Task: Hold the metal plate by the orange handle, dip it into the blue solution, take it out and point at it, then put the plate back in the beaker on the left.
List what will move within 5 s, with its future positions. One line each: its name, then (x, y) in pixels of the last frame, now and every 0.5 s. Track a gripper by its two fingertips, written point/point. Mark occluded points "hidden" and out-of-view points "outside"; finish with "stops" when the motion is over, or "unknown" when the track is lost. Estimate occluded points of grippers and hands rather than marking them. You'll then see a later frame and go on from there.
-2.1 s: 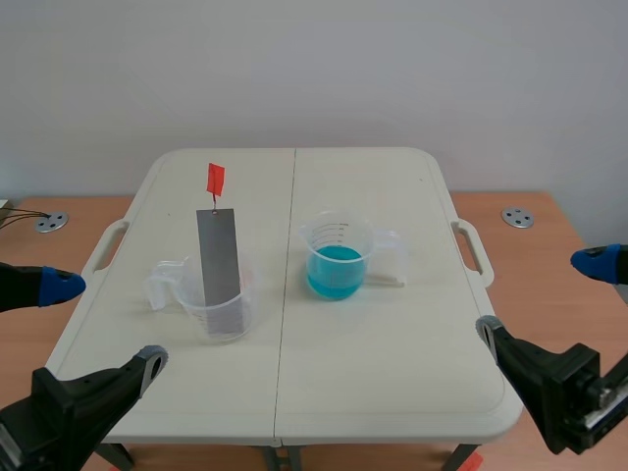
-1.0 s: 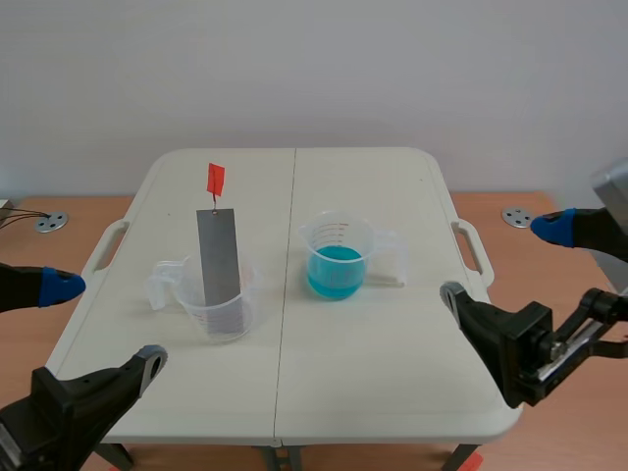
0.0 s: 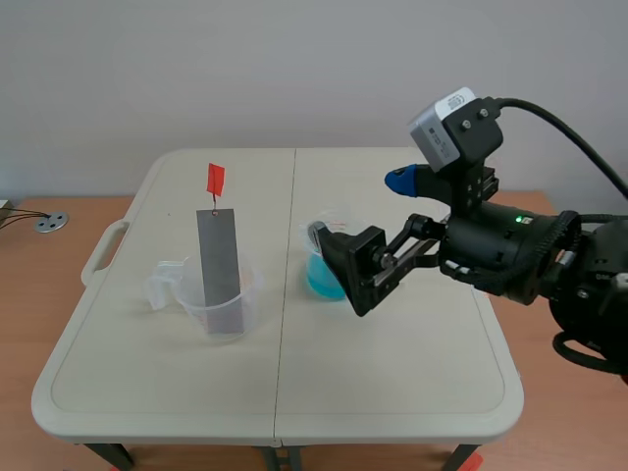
metal plate with orange handle: (220, 261) (220, 261) (220, 261) (220, 261) (220, 261) (220, 261) (218, 260) (216, 259) (212, 255) (204, 255) (193, 239)
robot's right gripper: (321, 229)/(390, 185) (271, 216)/(337, 181) (229, 199)/(295, 169) (189, 181)/(255, 154) (166, 183)/(232, 160) (183, 187)/(224, 172) (195, 182)/(213, 176) (203, 178)/(205, 177) (199, 176)/(200, 175) (184, 177)/(186, 176) (170, 179)/(171, 178)

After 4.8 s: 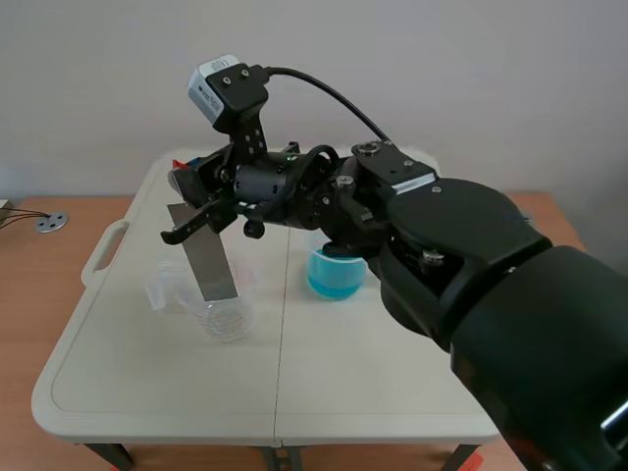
metal plate with orange handle: (201, 241) (181, 235) (222, 196) (264, 157) (305, 119) (324, 118) (344, 117) stops
robot's left gripper: outside outside outside outside outside (99, 309)/(99, 309) (216, 237)/(216, 237) (305, 213)/(305, 213) (318, 184)/(318, 184) (309, 176)/(309, 176) (267, 188)/(267, 188)
robot's right gripper: (178, 175)/(180, 174) (150, 165)/(152, 164) (158, 110)/(160, 108) (192, 48)/(195, 46) (289, 28)/(292, 26) (348, 18)/(350, 17) stops

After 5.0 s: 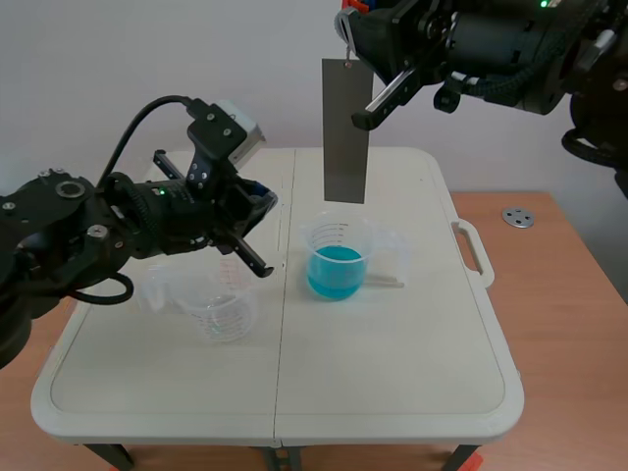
metal plate with orange handle: (346, 115) (346, 115) (346, 137) (346, 159) (346, 181) (338, 209) (340, 224) stops
robot's left gripper: (267, 188)/(267, 188) (73, 178)/(73, 178) outside outside outside outside outside stops
robot's right gripper: (345, 20)/(347, 18) (345, 19)/(347, 18) (347, 44)/(349, 42) (346, 81)/(347, 80) (345, 110)/(347, 109) (339, 145)/(341, 144) (341, 164)/(342, 163) (347, 169)/(349, 168) stops

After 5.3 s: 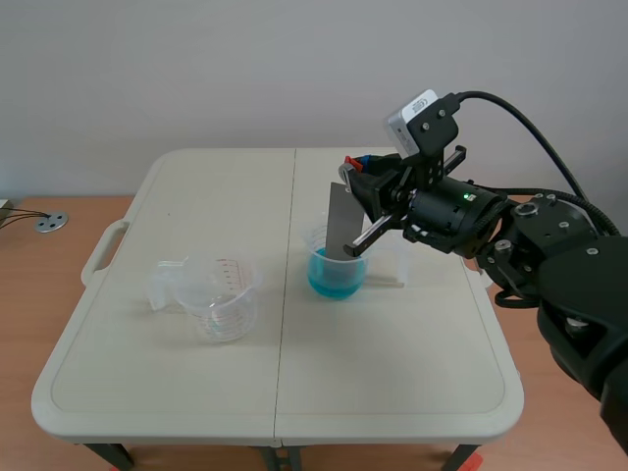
metal plate with orange handle: (344, 223) (342, 223) (344, 198) (351, 173) (347, 151) (340, 125) (337, 116) (336, 112) stops
robot's left gripper: outside outside outside outside outside (46, 213)/(46, 213) (185, 194)/(185, 194) (262, 205)/(262, 205) (280, 187)/(280, 187) (284, 189)/(284, 189) (255, 181)/(255, 181)
robot's right gripper: (346, 169)/(348, 168) (347, 165)/(348, 164) (343, 137)/(344, 136) (350, 106)/(351, 105) (346, 67)/(347, 65) (341, 39)/(343, 37) (339, 31)/(341, 29) (337, 17)/(339, 15) stops

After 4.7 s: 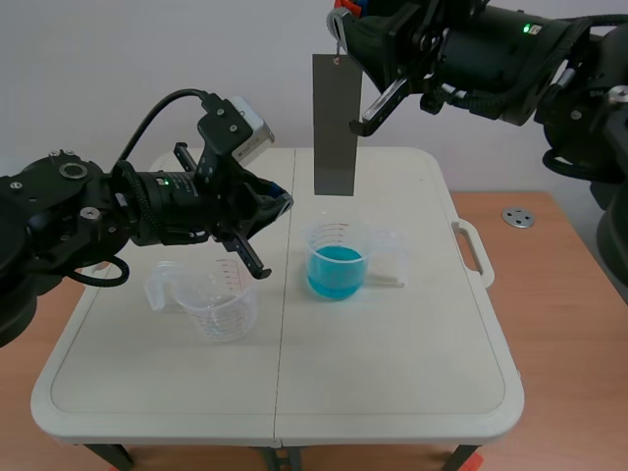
metal plate with orange handle: (337, 110) (337, 110) (334, 107) (278, 110) (214, 122) (177, 142) (165, 142) (175, 166) (187, 200) (198, 235) (210, 271)
robot's left gripper: (284, 189)/(284, 189) (175, 193)/(175, 193) outside outside outside outside outside outside outside outside outside
robot's right gripper: (337, 17)/(339, 16) (337, 17)/(339, 15) (336, 12)/(338, 10) (280, 7)/(282, 5) (195, 18)/(197, 16) (143, 40)/(145, 38) (134, 35)/(136, 33) (149, 66)/(151, 64) (159, 126)/(161, 125) (176, 174)/(178, 173) (195, 203)/(196, 201)

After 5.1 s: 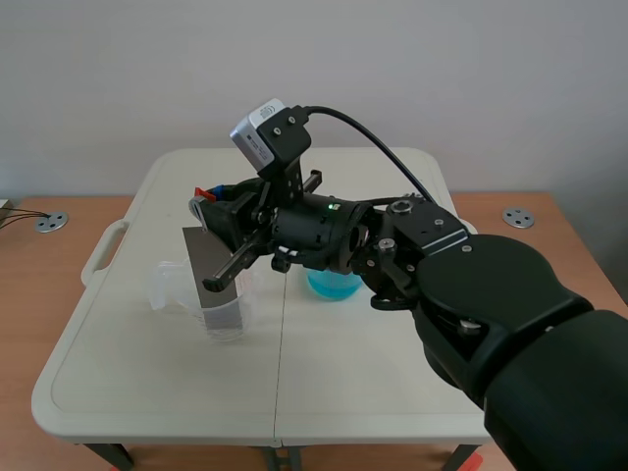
robot's left gripper: outside outside outside outside outside outside/(25, 246) (59, 184)/(131, 234) (100, 134)/(174, 192) (104, 139)/(178, 197) stops
robot's right gripper: (199, 203)/(200, 202) (190, 214)/(226, 188) (239, 163)/(309, 138) (296, 164)/(362, 144) (360, 176)/(433, 139) (385, 220)/(467, 172) (396, 244)/(482, 182) (402, 265)/(488, 199) stops

